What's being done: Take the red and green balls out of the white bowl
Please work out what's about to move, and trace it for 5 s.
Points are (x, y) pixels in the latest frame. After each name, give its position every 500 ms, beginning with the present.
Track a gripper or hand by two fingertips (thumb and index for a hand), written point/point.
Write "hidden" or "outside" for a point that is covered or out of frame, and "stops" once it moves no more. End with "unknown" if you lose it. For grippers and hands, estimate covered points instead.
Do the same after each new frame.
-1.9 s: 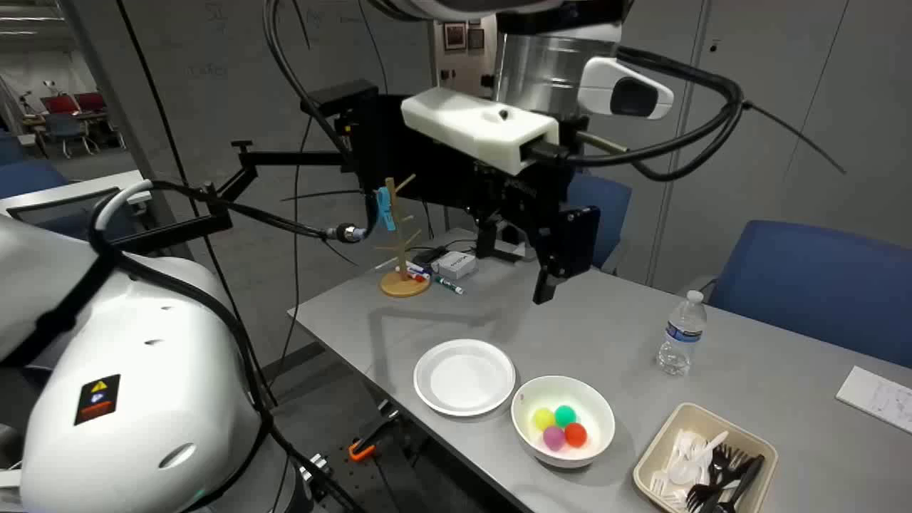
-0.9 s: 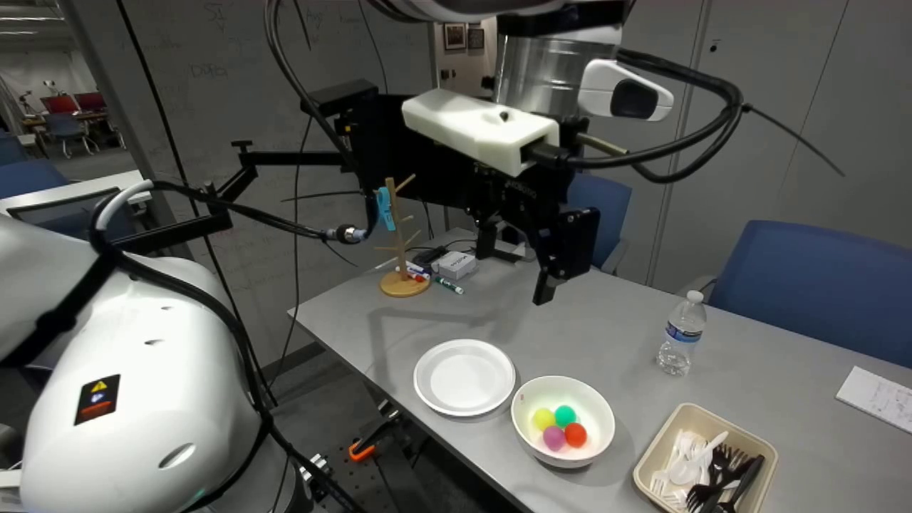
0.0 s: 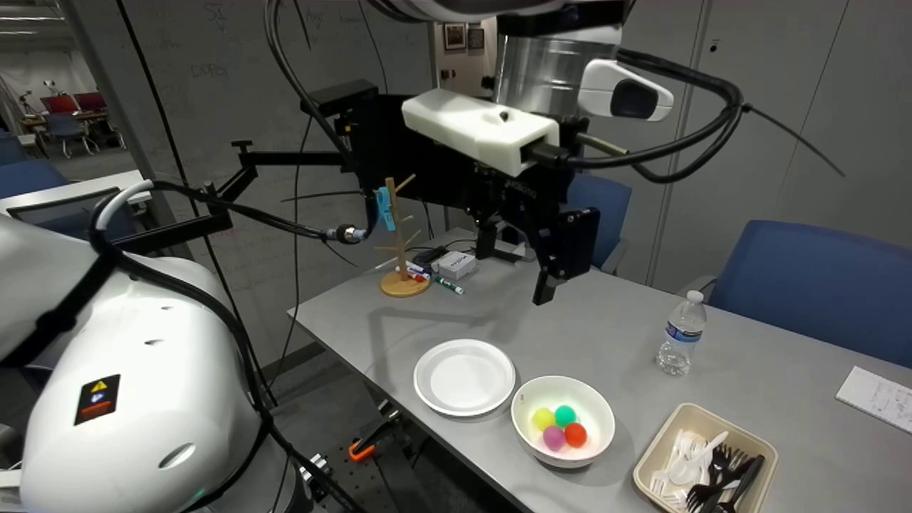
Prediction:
human hand: outside outside outside outside outside outside (27, 386)/(28, 408) (24, 394)/(26, 424) (28, 395)/(27, 425) outside (26, 399)/(7, 426)
gripper: (543, 302)/(489, 261) (550, 299)/(495, 260) (563, 295)/(506, 258) (563, 296)/(506, 258) (612, 263)/(547, 232) (668, 238)/(595, 212) (647, 264)/(580, 238) (592, 328)/(539, 300) (588, 342)/(541, 313) (589, 342)/(543, 313) (588, 358)/(552, 326)

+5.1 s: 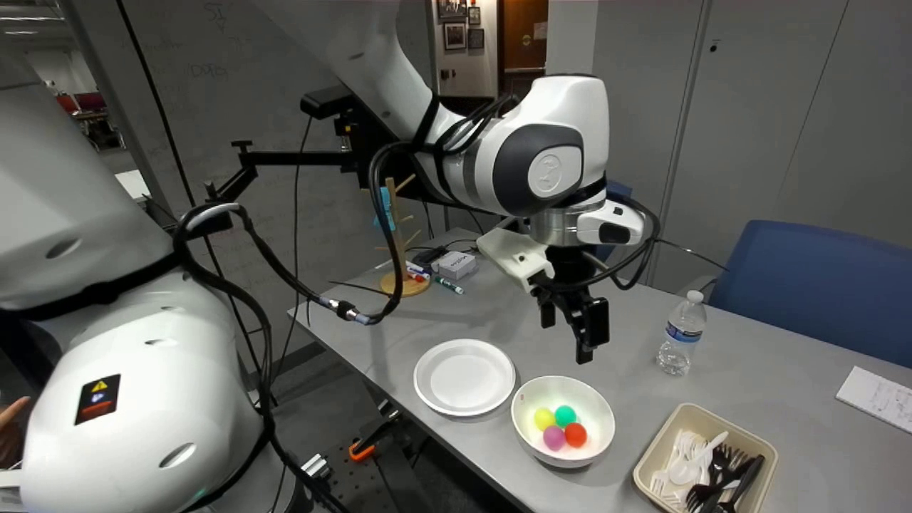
human hand: (26, 399)/(7, 426) outside (26, 427)/(17, 450) (22, 448)/(13, 461) outside outside outside outside outside outside outside
gripper: (584, 360)/(551, 328) (572, 368)/(544, 335) (563, 372)/(538, 339) (549, 387)/(533, 353) (553, 396)/(541, 359) (569, 406)/(559, 367) (573, 409)/(568, 369) (574, 410)/(570, 370) (569, 425)/(565, 385) (568, 442)/(568, 402) (573, 440)/(574, 399)

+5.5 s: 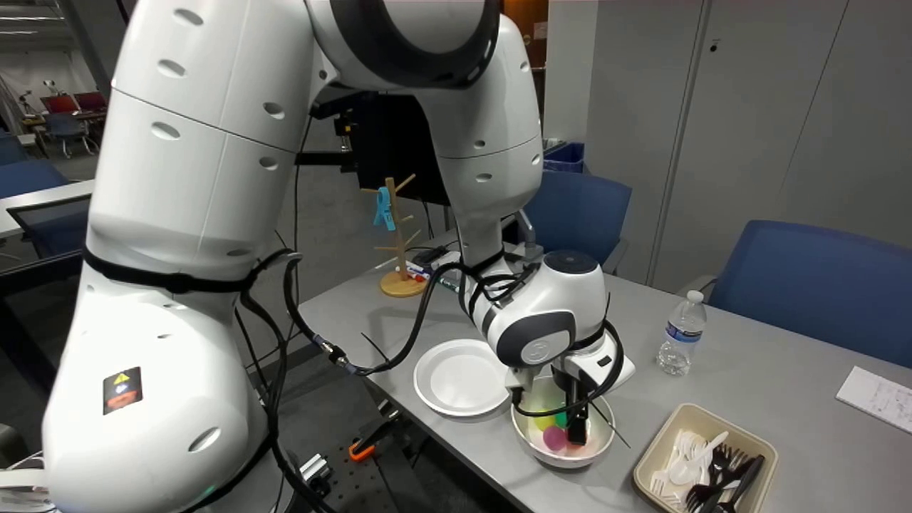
red ball: (576, 435) (576, 435) (576, 435) (576, 432) (577, 430) (577, 430) (575, 430) (577, 429) (584, 422) (580, 403) (558, 373)
gripper: (578, 441)/(578, 400) (578, 442)/(577, 401) (578, 441)/(577, 404) (578, 434)/(577, 417) (577, 434)/(578, 417) (578, 434)/(577, 417) (577, 434)/(574, 417) (579, 438)/(574, 421) (588, 430)/(584, 413) (591, 411)/(587, 394) (582, 377)/(578, 361)

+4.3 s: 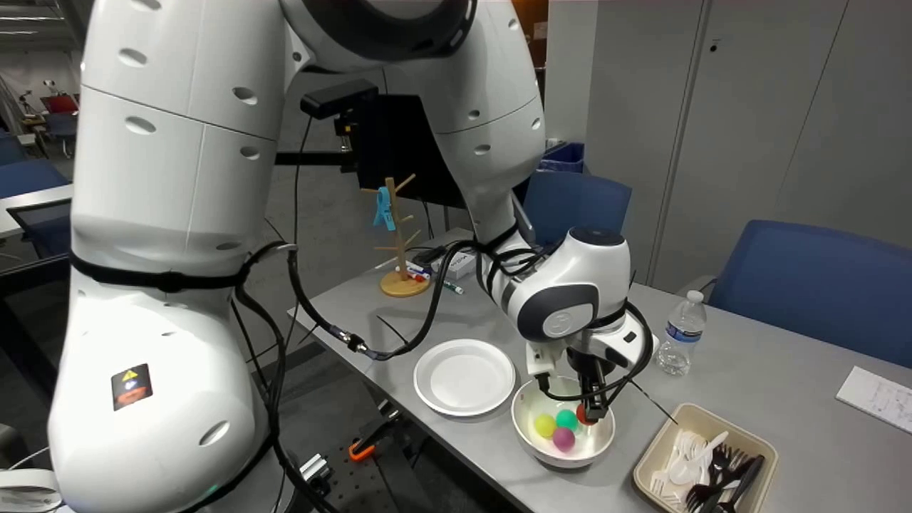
red ball: (587, 413) (565, 383) (543, 352) (518, 338) (497, 368) (487, 378) (487, 373) (487, 374) (480, 377) (467, 374) (466, 375)
human hand: outside outside outside outside (28, 390)/(30, 423) (30, 390)/(31, 423) (30, 392)/(29, 423) (29, 392)/(27, 423) (11, 374)/(15, 409) outside outside
gripper: (590, 420)/(587, 403) (589, 388)/(584, 372) (563, 349)/(559, 334) (522, 342)/(519, 328) (501, 373)/(499, 358) (489, 385)/(487, 370) (489, 379)/(488, 364) (490, 378)/(489, 358) (491, 385)/(490, 349) (499, 376)/(496, 340) (515, 371)/(504, 335)

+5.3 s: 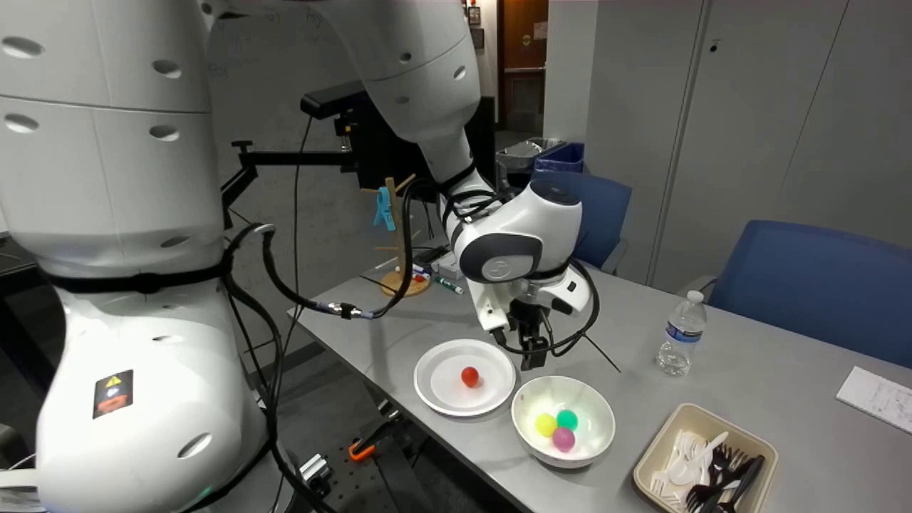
gripper: (526, 367)/(511, 332) (544, 357)/(525, 321) (549, 360)/(528, 324) (560, 380)/(538, 343) (575, 411)/(552, 373) (595, 416)/(568, 380) (597, 427)/(569, 390) (585, 430)/(557, 393) (586, 433)/(555, 398) (582, 434)/(561, 410) (580, 434)/(566, 418)

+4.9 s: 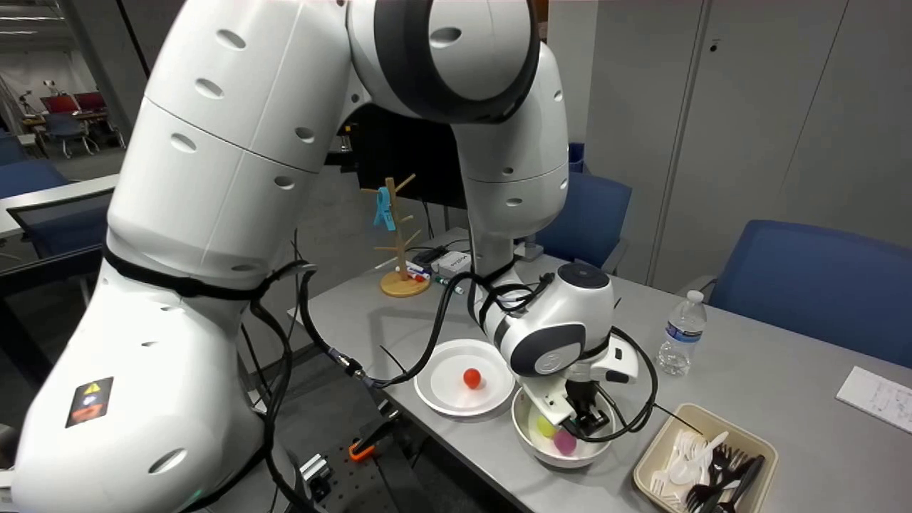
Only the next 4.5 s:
green ball: (574, 425) (580, 426) (589, 409) (578, 373) (547, 338) (523, 345) (509, 364) (498, 370) (494, 376) (490, 387)
gripper: (579, 433)/(566, 417) (591, 438)/(576, 421) (601, 420)/(586, 404) (593, 386)/(578, 372) (558, 341)/(544, 327) (535, 348)/(524, 334) (515, 370)/(505, 354) (503, 379)/(494, 363) (494, 385)/(485, 369) (500, 392)/(481, 359)

